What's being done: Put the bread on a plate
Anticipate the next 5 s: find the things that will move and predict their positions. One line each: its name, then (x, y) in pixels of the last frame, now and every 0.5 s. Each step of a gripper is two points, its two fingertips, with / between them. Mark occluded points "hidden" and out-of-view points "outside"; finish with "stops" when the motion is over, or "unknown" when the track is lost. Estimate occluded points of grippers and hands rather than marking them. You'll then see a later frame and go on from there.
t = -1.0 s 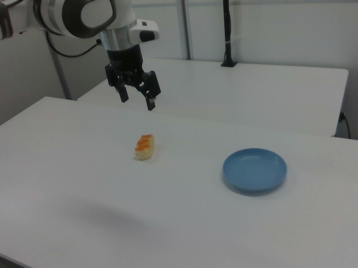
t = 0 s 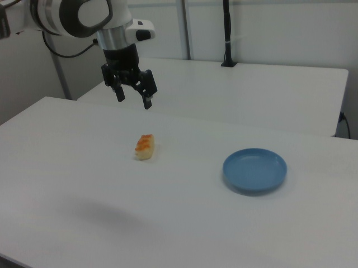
toasted bread loaf: (145, 147) (145, 147) (145, 147) (145, 147) (145, 147) (145, 147) (148, 144) (152, 140) (156, 136) (188, 139) (221, 143)
gripper: (147, 107)/(122, 100) (141, 108)/(116, 102) (138, 112)/(113, 106) (141, 119)/(116, 114) (147, 127)/(123, 124) (144, 138)/(122, 136) (149, 147)/(127, 146) (146, 150)/(135, 149) (153, 140)/(150, 140) (192, 133)/(189, 132) (227, 141)/(224, 140)

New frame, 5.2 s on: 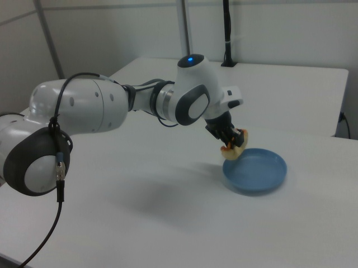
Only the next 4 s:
toasted bread loaf: (235, 145) (245, 159) (253, 169) (256, 173) stops
gripper: (234, 148)/(230, 147) (250, 164)/(247, 163) (251, 173)/(243, 169) (262, 170)/(240, 160) (233, 135)/(214, 122) (162, 89)/(146, 76) (140, 89)/(122, 78) (151, 94)/(127, 87) (159, 99)/(134, 94)

